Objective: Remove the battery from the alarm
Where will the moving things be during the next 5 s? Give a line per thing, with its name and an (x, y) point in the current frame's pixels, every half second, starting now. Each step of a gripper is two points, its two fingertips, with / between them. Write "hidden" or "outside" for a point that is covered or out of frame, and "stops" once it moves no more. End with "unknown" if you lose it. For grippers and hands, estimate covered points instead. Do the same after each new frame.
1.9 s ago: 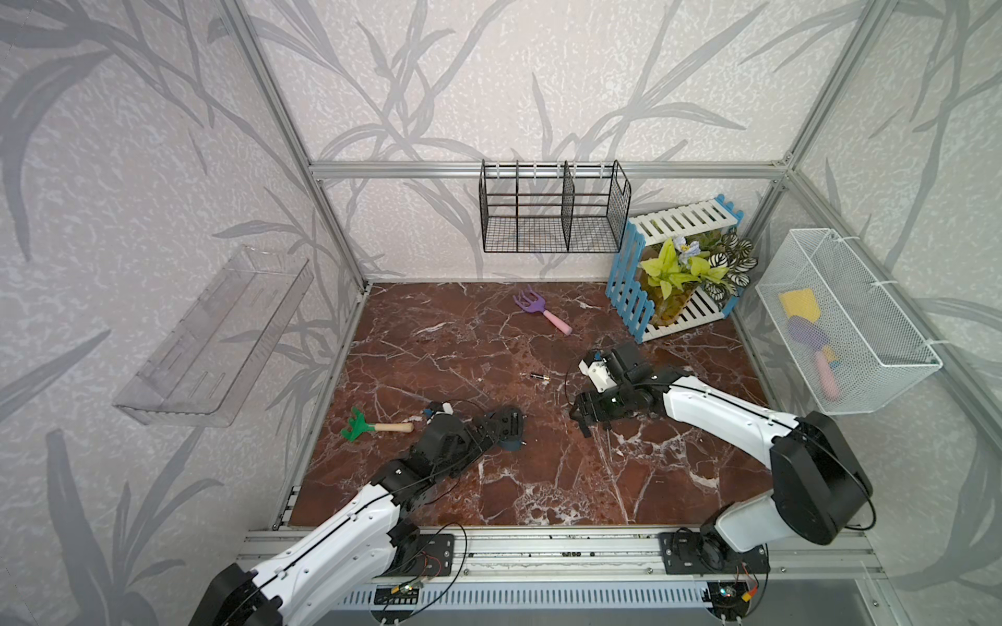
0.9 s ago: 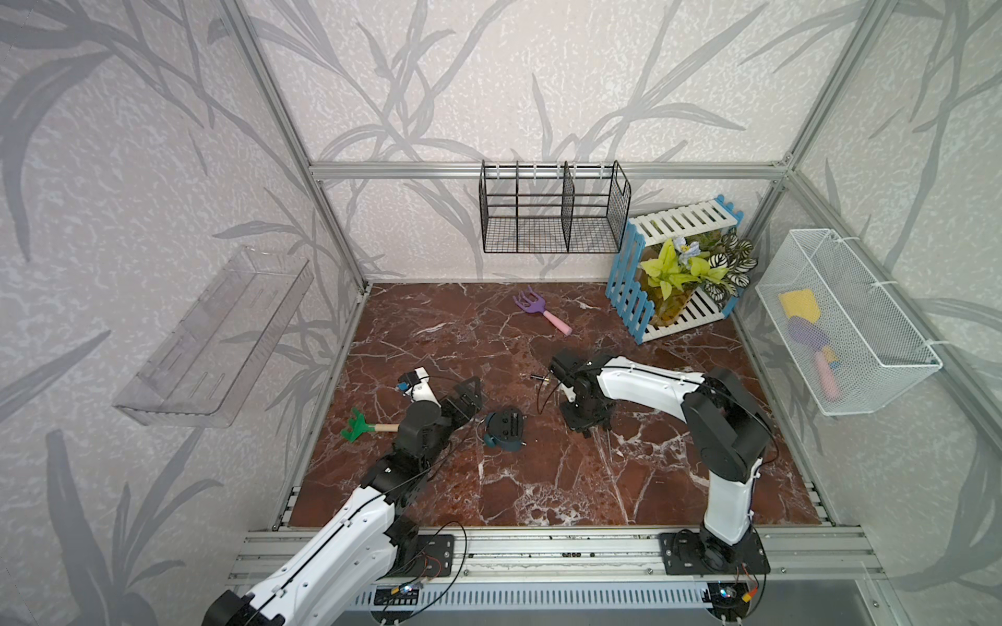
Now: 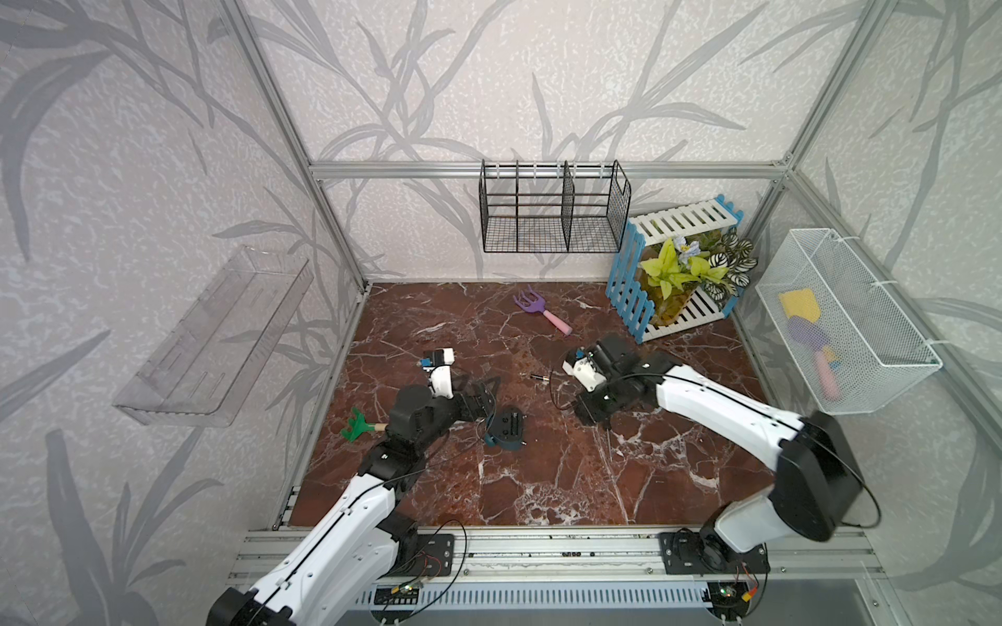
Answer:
black battery cover: (582, 418) (568, 423) (561, 413) (557, 415) (553, 418) (552, 418) (553, 415) (557, 412) (544, 383) (534, 376) (554, 382)
left gripper: (495, 377)/(498, 398) (524, 415)/(528, 427) (549, 408)/(549, 416) (552, 404)/(552, 417) (554, 400)/(555, 418) (554, 401)/(557, 417) (555, 397)/(556, 410) (541, 370)/(544, 379) (531, 362)/(538, 373) (528, 362)/(534, 374) (492, 354)/(495, 374)
right gripper: (578, 415)/(586, 421) (570, 419)/(571, 427) (564, 412)/(565, 418) (560, 414)/(562, 421) (556, 416)/(559, 424) (555, 416)/(558, 424) (555, 413)/(557, 421) (558, 412)/(560, 418) (544, 384)/(548, 389) (534, 376)/(539, 382) (554, 385)/(561, 387)

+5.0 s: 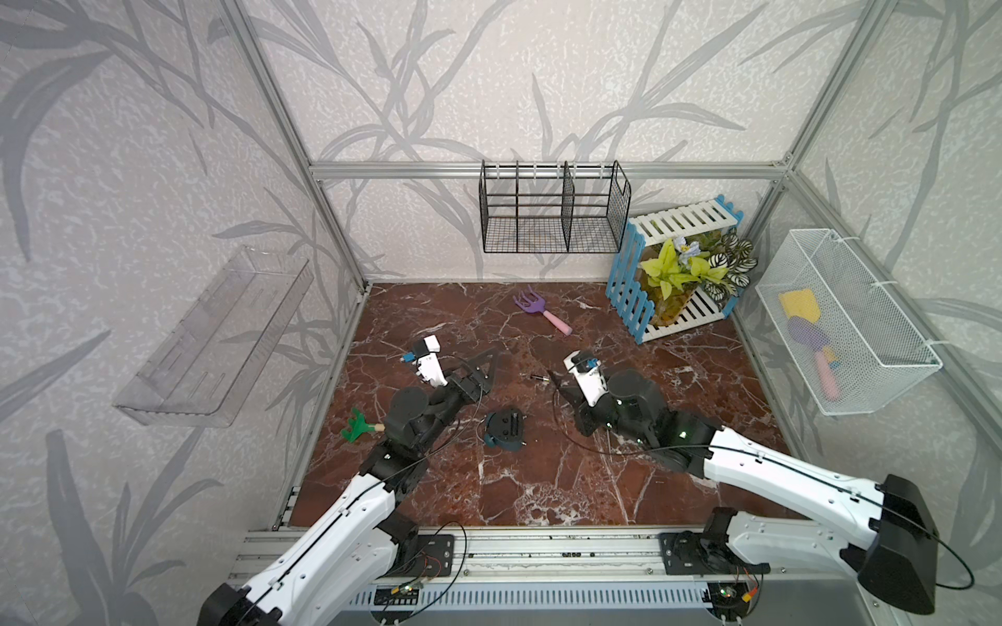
black battery cover: (554, 382) (558, 400) (552, 420) (532, 416) (529, 418) stops
left gripper: (492, 354)/(495, 374) (507, 405)/(511, 427) (513, 410)/(519, 432) (484, 411)/(488, 425) stops
right gripper: (554, 385)/(561, 387) (557, 403)/(562, 407) (553, 419)/(556, 426) (535, 412)/(540, 420) stops

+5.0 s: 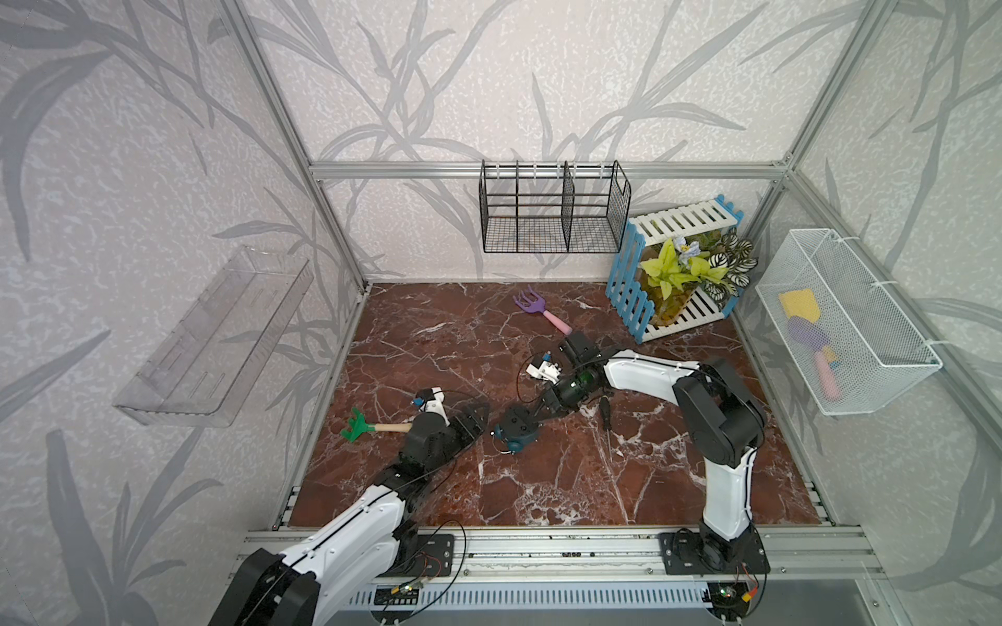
right gripper: (531, 412)/(535, 418) (529, 414)/(534, 421) (524, 422)/(529, 429) (522, 421)/(527, 429) (521, 421)/(526, 429) (517, 422)/(521, 429) stops

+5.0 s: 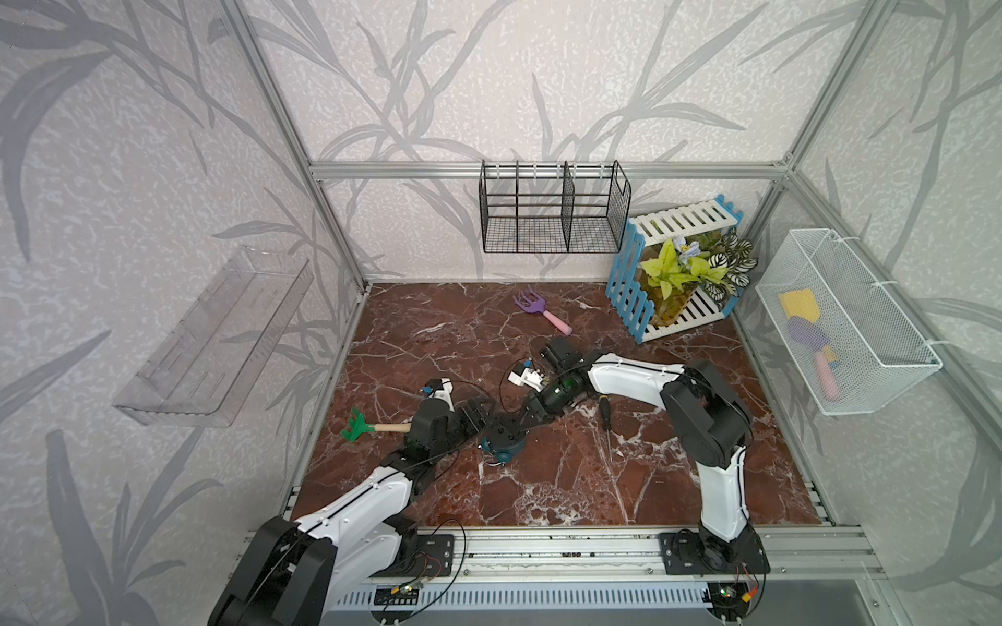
left gripper: (490, 399)/(495, 423) (490, 399)/(495, 423) (490, 399)/(495, 423) (490, 399)/(495, 423) (490, 399)/(495, 423) (490, 399)/(495, 421) (486, 396)/(490, 415) (479, 393)/(485, 411) (476, 397)/(483, 413) (478, 404)/(483, 419) (475, 421)/(478, 437)
right gripper: (514, 419)/(518, 426) (515, 418)/(520, 424) (516, 416)/(521, 423) (517, 416)/(521, 423) (515, 416)/(520, 423) (515, 415)/(520, 421) (512, 410)/(517, 417) (509, 411)/(515, 418) (510, 413)/(516, 419) (517, 416)/(522, 422) (533, 384)/(537, 392)

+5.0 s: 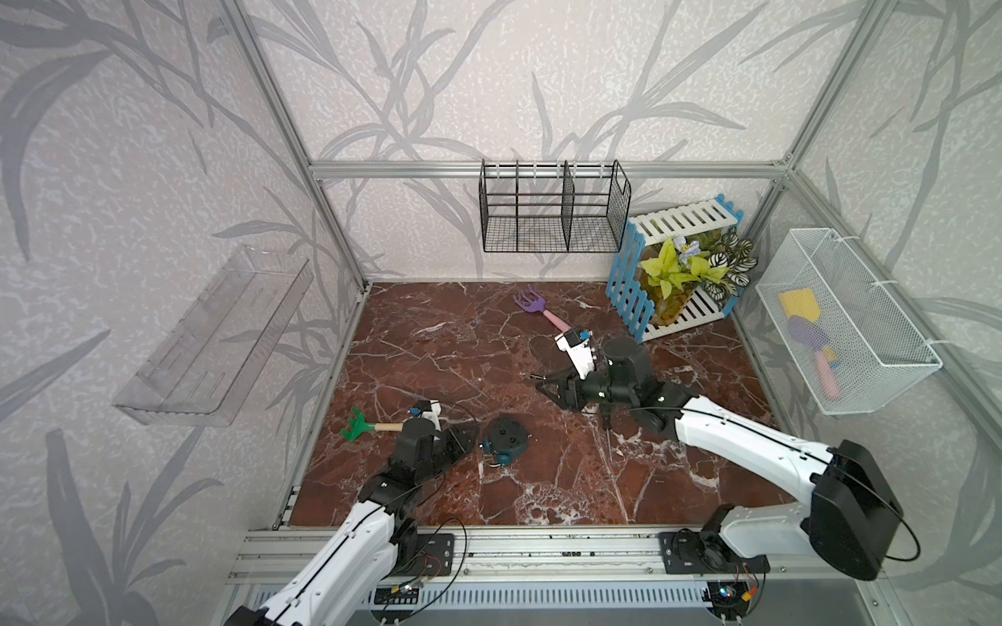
teal alarm clock: (506, 440) (506, 440) (509, 438) (510, 437) (511, 434) (497, 431) (510, 434) (539, 393) (521, 419) (518, 426) (518, 427)
left gripper: (474, 423)/(478, 438) (476, 446)/(471, 465) (488, 447)/(482, 464) (495, 449)/(489, 463) (496, 444)/(490, 459) (486, 427)/(480, 444) (499, 423)/(490, 441) (529, 382)/(518, 402) (512, 404)/(499, 424) (518, 407)/(504, 425) (524, 404)/(510, 424)
right gripper: (534, 382)/(539, 390) (543, 396)/(548, 404) (543, 397)/(548, 405) (544, 397)/(549, 404) (542, 402)/(547, 410) (511, 417)/(517, 426) (532, 419)/(539, 429) (576, 399)/(584, 410) (537, 388)/(543, 398) (533, 410)/(538, 421) (554, 404)/(559, 413)

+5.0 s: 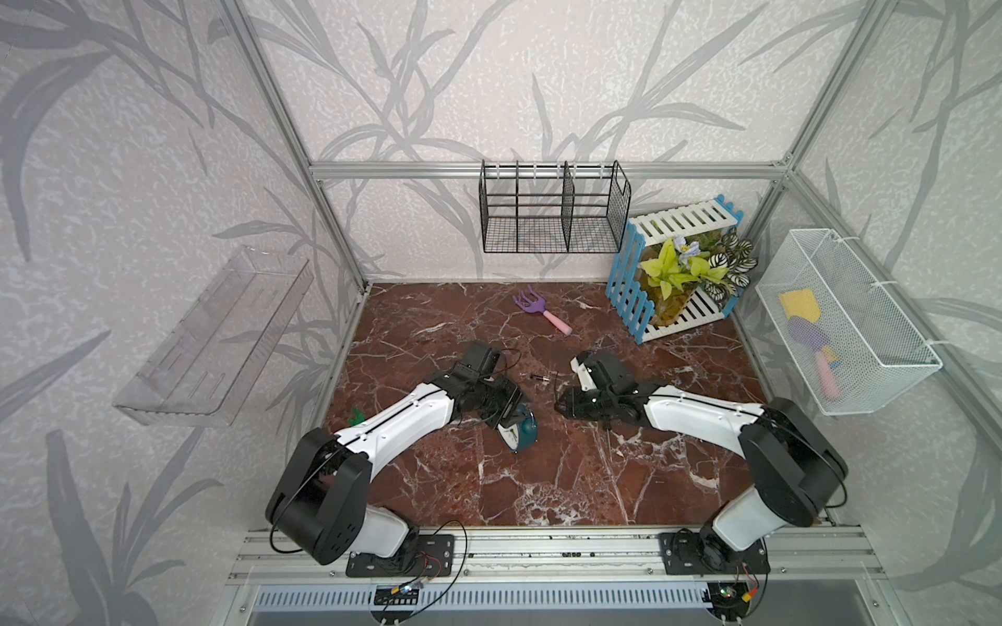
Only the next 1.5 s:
teal alarm clock: (518, 427) (527, 422) (536, 416) (537, 415)
left gripper: (524, 404)/(510, 424) (540, 383)/(521, 417) (506, 368)/(501, 392) (400, 387)/(449, 385)
right gripper: (554, 404)/(559, 413) (586, 391)/(592, 408) (661, 377)/(658, 401) (661, 384)/(705, 384)

